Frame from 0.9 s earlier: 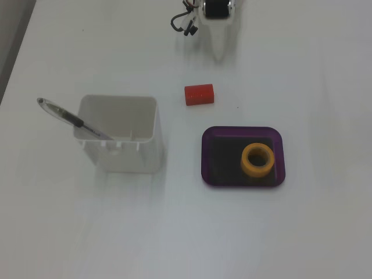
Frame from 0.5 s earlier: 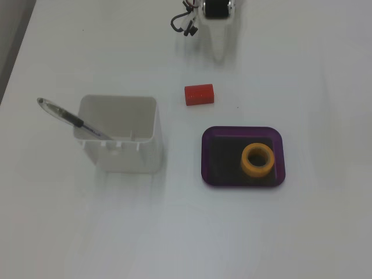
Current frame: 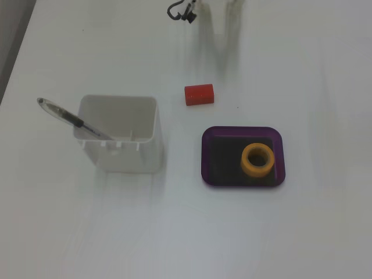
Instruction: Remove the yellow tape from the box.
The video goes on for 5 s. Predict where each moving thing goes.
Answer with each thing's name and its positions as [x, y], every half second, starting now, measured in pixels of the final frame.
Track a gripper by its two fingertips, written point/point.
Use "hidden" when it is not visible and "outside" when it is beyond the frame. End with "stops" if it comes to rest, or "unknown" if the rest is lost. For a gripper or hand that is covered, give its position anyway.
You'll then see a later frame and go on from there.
yellow tape roll: [257, 160] [257, 160] [257, 160] [257, 160] [257, 160] [255, 122] [252, 85] [252, 73] [254, 77] [254, 81] [251, 83]
gripper: [218, 43]/[218, 43] [220, 31]/[220, 31] [255, 95]/[262, 103] [263, 135]/[271, 144] [255, 145]/[262, 155] [259, 145]/[259, 145] [260, 69]/[260, 70] [248, 66]/[248, 67] [255, 70]/[255, 70] [243, 74]/[247, 80] [211, 27]/[213, 29]

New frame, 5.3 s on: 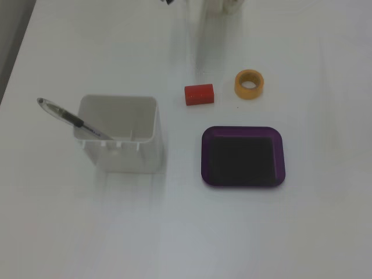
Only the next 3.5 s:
gripper: [194, 36]/[194, 37] [197, 58]/[195, 61] [203, 57]/[203, 57] stops

